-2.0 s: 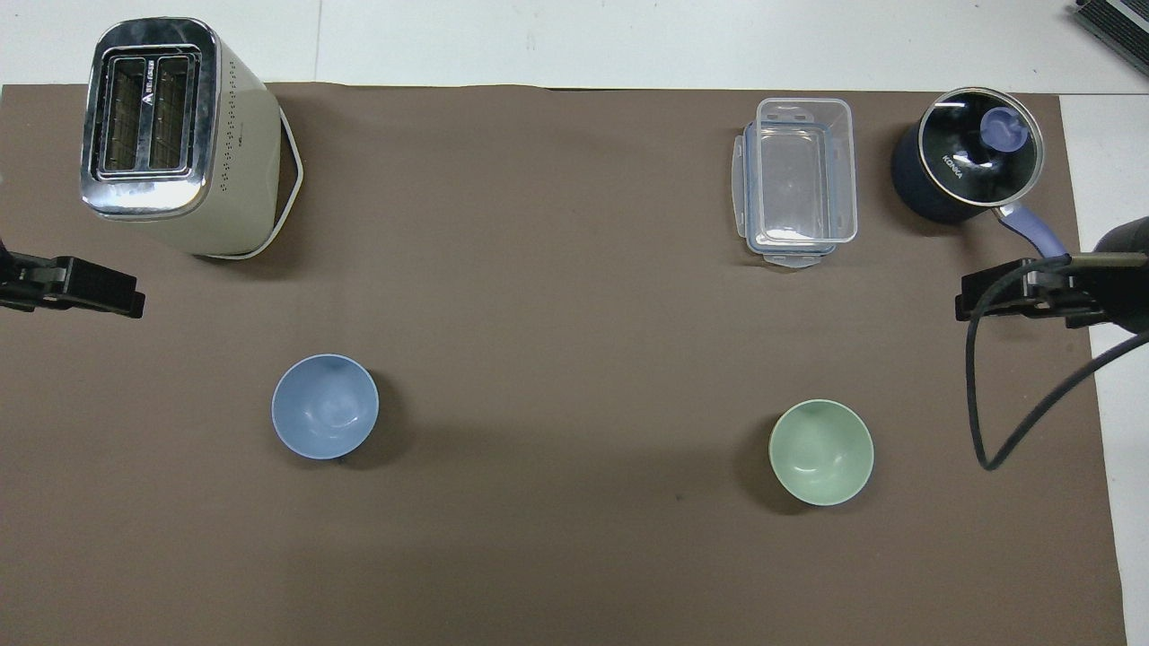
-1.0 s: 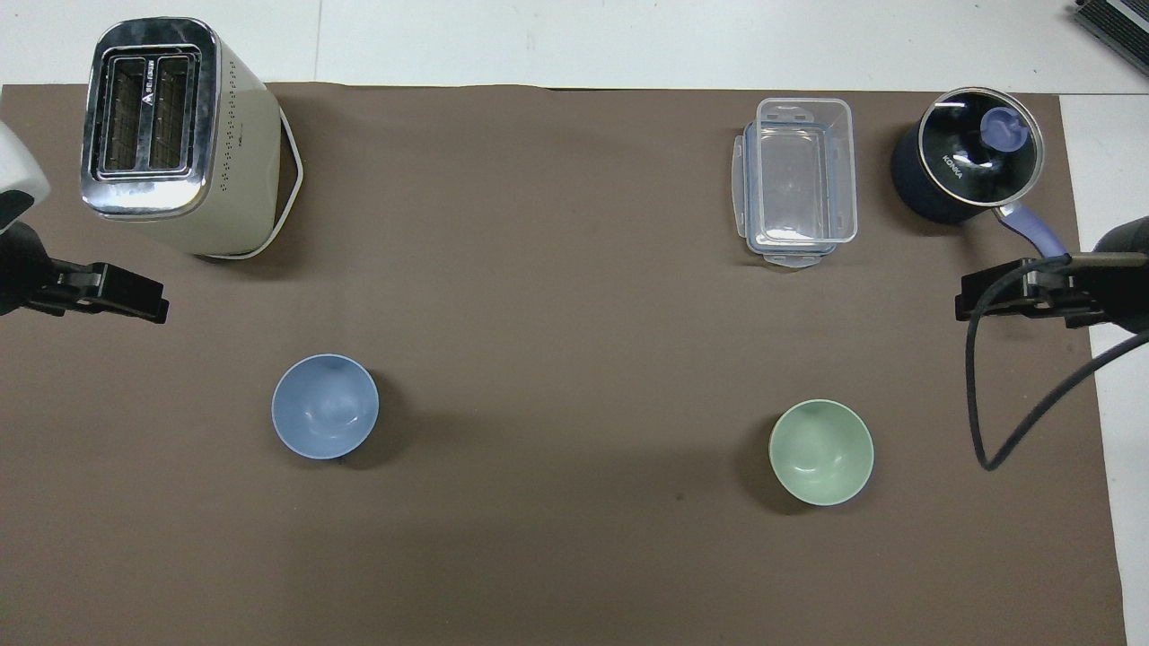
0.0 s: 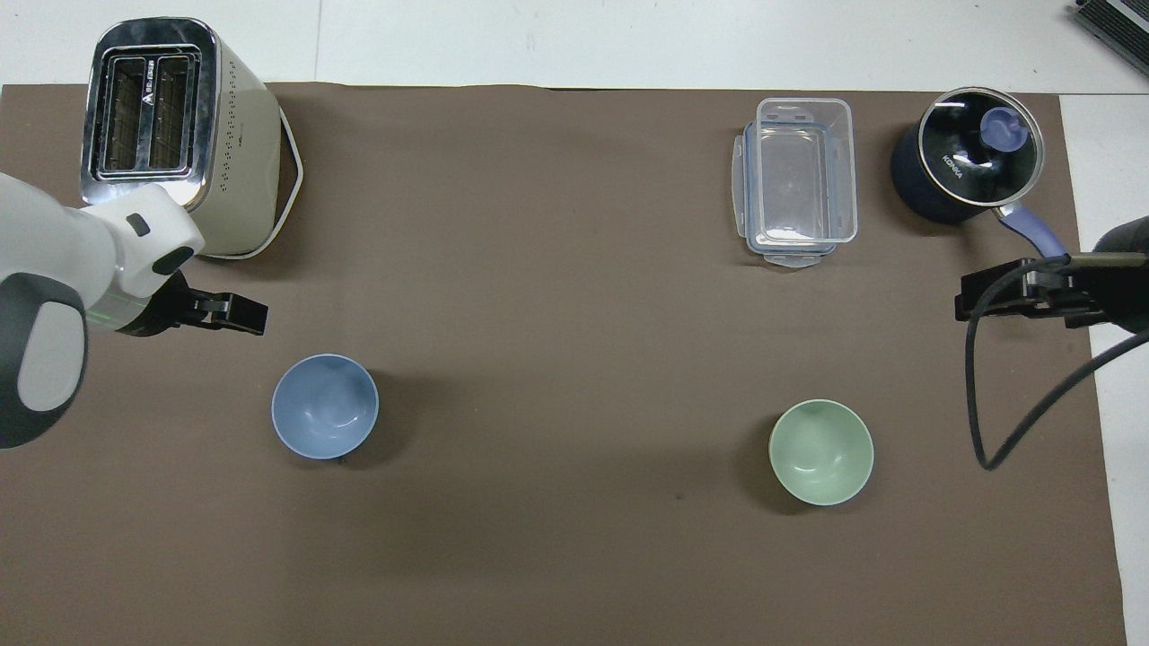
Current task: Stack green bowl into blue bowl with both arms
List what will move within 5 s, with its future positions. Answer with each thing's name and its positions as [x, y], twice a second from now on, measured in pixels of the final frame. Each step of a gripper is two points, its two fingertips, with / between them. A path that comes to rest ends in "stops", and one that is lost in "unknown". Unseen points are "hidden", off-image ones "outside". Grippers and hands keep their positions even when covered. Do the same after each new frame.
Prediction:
blue bowl: [325, 406] [325, 406] [325, 406] [330, 404] [350, 397] [350, 379] [342, 351] [349, 337] [434, 367] [532, 423] [548, 451]
left gripper: [264, 325]/[266, 314] [318, 351]/[322, 340] [328, 371]/[332, 360] [336, 393]/[339, 382] [329, 390]/[331, 379] [320, 374]/[324, 363] [304, 345]/[308, 333] [310, 330]/[313, 317] [407, 360]/[409, 347] [520, 419]/[520, 409] [541, 452]/[541, 442]

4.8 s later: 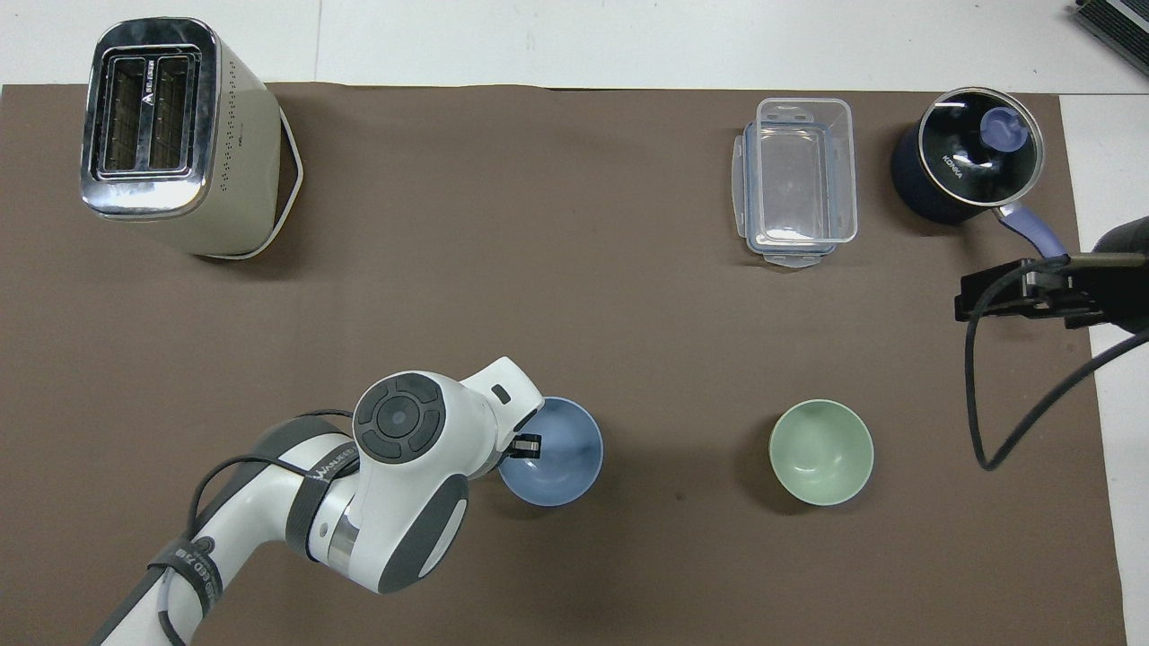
left gripper: [540, 450]/[540, 441] [543, 455]/[543, 443] [541, 432]/[541, 420] [508, 379]/[508, 366] [360, 307]/[358, 292] [200, 281]/[193, 266] [125, 286]/[116, 271] [110, 289]/[101, 271] [117, 307]/[106, 289] stops
right gripper: [955, 309]/[962, 289] [955, 309]/[962, 289] [955, 309]/[962, 289] [955, 309]/[962, 289] [925, 348]/[927, 331] [869, 393]/[868, 379] [830, 422]/[830, 411] [823, 436]/[823, 424] [825, 447]/[825, 434] [833, 449]/[833, 437] [836, 444]/[836, 434]

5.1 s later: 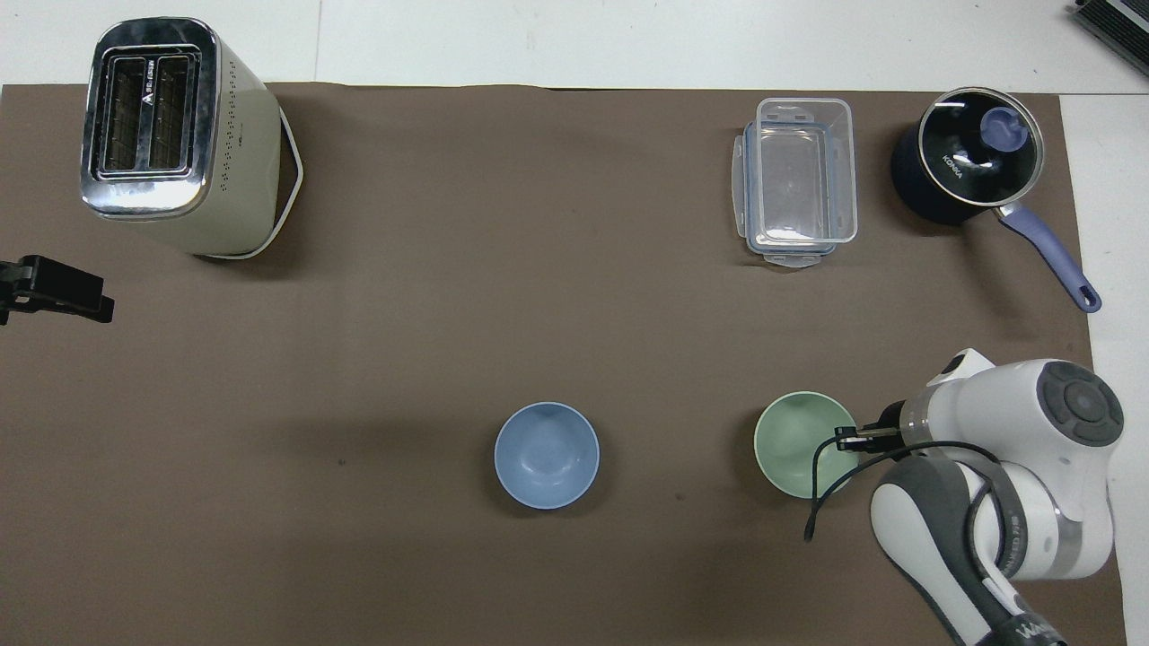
green bowl: [806, 445] [796, 443] [689, 450] [612, 459] [586, 459] [553, 460] [549, 467] [546, 461] stops
right gripper: [837, 443]/[837, 432] [828, 438]/[828, 427] [714, 450]/[714, 439] [630, 462]/[630, 451] [601, 461]/[601, 450] [567, 459]/[567, 449] [562, 465]/[562, 454] [557, 461]/[557, 450] [555, 463]/[555, 450] [551, 451]/[551, 439] [558, 434]/[558, 421]

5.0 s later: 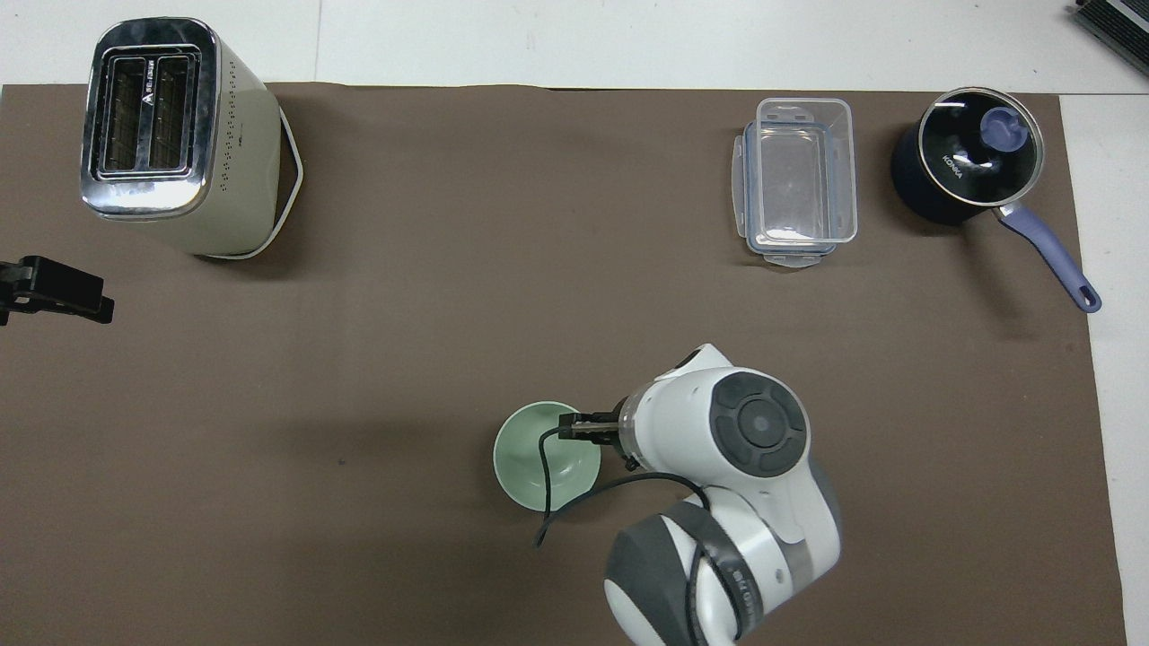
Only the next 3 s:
right gripper: [558, 432]/[558, 420] [762, 342]/[765, 328] [941, 312]/[949, 297] [997, 298]/[1006, 277] [988, 294]/[996, 273] stops

